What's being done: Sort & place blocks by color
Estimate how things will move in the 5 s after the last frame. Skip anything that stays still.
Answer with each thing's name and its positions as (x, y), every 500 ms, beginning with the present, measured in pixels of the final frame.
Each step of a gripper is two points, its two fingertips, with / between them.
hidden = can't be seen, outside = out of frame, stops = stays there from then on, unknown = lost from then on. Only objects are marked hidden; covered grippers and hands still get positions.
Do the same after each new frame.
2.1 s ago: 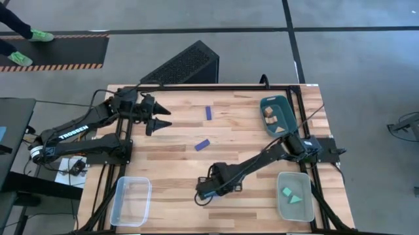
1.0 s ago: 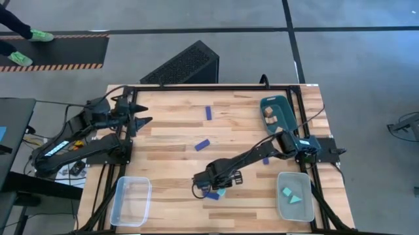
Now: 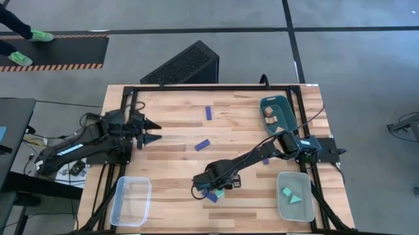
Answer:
green cube: (219, 193) hidden (223, 193) hidden hidden hidden hidden hidden hidden (285, 204) (285, 204)
robot's left gripper: (161, 128)/(162, 136) (168, 136)/(167, 146) (173, 139)/(172, 149) (176, 141)/(174, 151) (178, 135)/(178, 146) (187, 129)/(187, 140) (193, 134)/(194, 145) (212, 150)/(212, 163) (215, 148)/(217, 161) (203, 144)/(208, 156) (198, 140)/(202, 150)
robot's right gripper: (214, 188)/(224, 188) (218, 197)/(227, 193) (218, 193)/(225, 189) (221, 195)/(230, 191) (223, 197)/(232, 192) (228, 194)/(233, 190) (264, 195)/(269, 190) (288, 206)/(294, 203) (282, 203)/(291, 197) (264, 175)/(273, 169) (243, 154)/(251, 148)

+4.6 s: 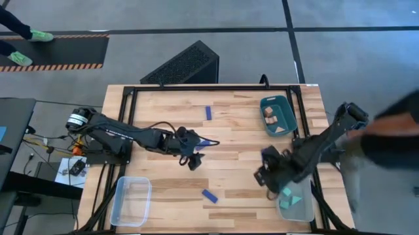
purple rectangular block: (202, 145) (202, 145) (204, 146) (205, 147) (204, 146) (204, 146) (204, 146) (204, 146) (204, 146) (194, 143) (163, 164)
robot's left gripper: (199, 143)/(204, 154) (198, 139)/(203, 150) (201, 136)/(204, 142) (205, 144)/(206, 146) (205, 140)/(205, 140) (193, 128)/(193, 128) (182, 140)/(182, 140) (202, 140)/(204, 146) (202, 144)/(204, 149) (196, 146)/(197, 148) (168, 149)/(169, 152)
robot's right gripper: (259, 170)/(268, 163) (244, 153)/(252, 147) (247, 143)/(255, 137) (246, 142)/(254, 135) (247, 147)/(255, 140) (245, 137)/(253, 132) (242, 138)/(250, 133) (248, 149)/(257, 143) (251, 155)/(259, 150) (249, 148)/(258, 143) (248, 142)/(257, 137)

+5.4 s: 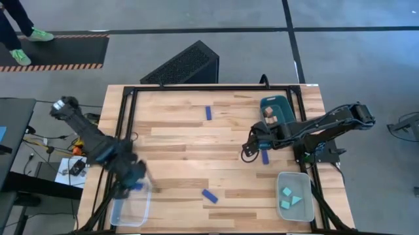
purple rectangular block: (135, 186) (134, 203) (133, 213) stops
purple rectangular block: (264, 156) (264, 156) (262, 156) (257, 156) (249, 153) (230, 138) (215, 127) (209, 130) (179, 149) (149, 168) (141, 178)
robot's left gripper: (135, 182)/(134, 186) (125, 198)/(123, 204) (131, 193)/(130, 201) (153, 166)/(155, 172) (178, 143)/(179, 149) (204, 133)/(204, 139) (212, 125)/(213, 132) (215, 130)/(215, 131) (196, 137)/(196, 138) (144, 167)/(144, 168) (128, 181)/(128, 183)
robot's right gripper: (247, 146)/(255, 142) (248, 150)/(256, 145) (262, 155)/(271, 151) (260, 164)/(268, 159) (237, 155)/(238, 154) (215, 126)/(215, 125) (214, 124)/(214, 123) (213, 124)/(214, 123) (217, 122)/(218, 118) (216, 137)/(219, 135) (204, 131)/(208, 128)

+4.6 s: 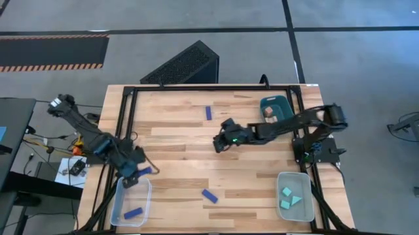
purple rectangular block: (143, 172) (140, 179) (137, 186) stops
purple rectangular block: (208, 113) hidden hidden hidden hidden hidden hidden hidden hidden hidden (209, 133)
robot's left gripper: (139, 173)/(140, 174) (127, 181)/(127, 184) (124, 181)/(125, 185) (128, 178)/(129, 181) (130, 177)/(130, 180) (130, 177)/(131, 180) (137, 173)/(138, 175) (155, 155)/(158, 160) (161, 144)/(164, 151) (165, 139)/(168, 145) (181, 126)/(184, 132)
robot's right gripper: (213, 138)/(215, 136) (204, 127)/(209, 124) (204, 120)/(210, 117) (206, 116)/(208, 115) (207, 115)/(207, 115) (209, 121)/(209, 121) (215, 146)/(215, 145) (216, 156)/(223, 146) (213, 156)/(219, 150) (216, 156)/(218, 154) (209, 138)/(210, 136)

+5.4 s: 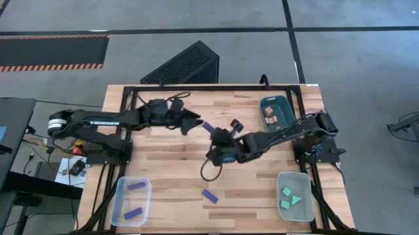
purple rectangular block: (210, 129) (211, 123) (212, 118) (211, 113) (208, 109) (200, 106) (192, 104) (183, 109) (171, 140) (156, 163) (141, 187)
robot's left gripper: (200, 117)/(202, 122) (215, 119)/(216, 125) (215, 114)/(217, 120) (217, 113)/(217, 117) (215, 112)/(215, 112) (213, 108)/(213, 109) (204, 91)/(205, 92) (187, 106)/(187, 107) (176, 146)/(176, 147) (147, 191)/(148, 191) (129, 197)/(131, 199)
robot's right gripper: (212, 135)/(214, 133) (226, 128)/(228, 125) (226, 122)/(228, 120) (214, 116)/(216, 113) (214, 115)/(216, 112) (215, 111)/(217, 108) (214, 105)/(216, 103) (217, 120)/(219, 118) (212, 134)/(213, 132) (213, 150)/(213, 148) (221, 159)/(222, 156)

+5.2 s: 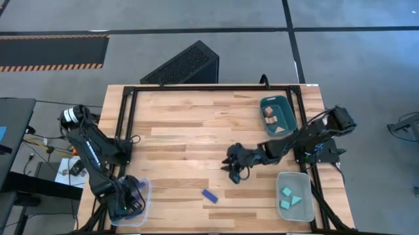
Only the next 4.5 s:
purple rectangular block: (209, 196) (209, 196) (209, 196) (209, 193) (209, 189) (209, 189) (208, 186) (203, 178) (199, 165) (197, 165)
robot's left gripper: (127, 199)/(131, 203) (131, 205)/(136, 210) (143, 207)/(148, 212) (157, 197)/(161, 202) (162, 191)/(166, 197) (159, 191)/(162, 197) (165, 178)/(168, 185) (176, 165)/(177, 173) (188, 158)/(188, 169) (196, 157)/(197, 166)
robot's right gripper: (220, 169)/(221, 163) (217, 198)/(214, 186) (217, 204)/(212, 192) (217, 201)/(213, 192) (215, 183)/(215, 176) (211, 199)/(209, 184) (211, 185)/(213, 175) (209, 177)/(209, 174) (203, 166)/(204, 161) (203, 168)/(204, 163)

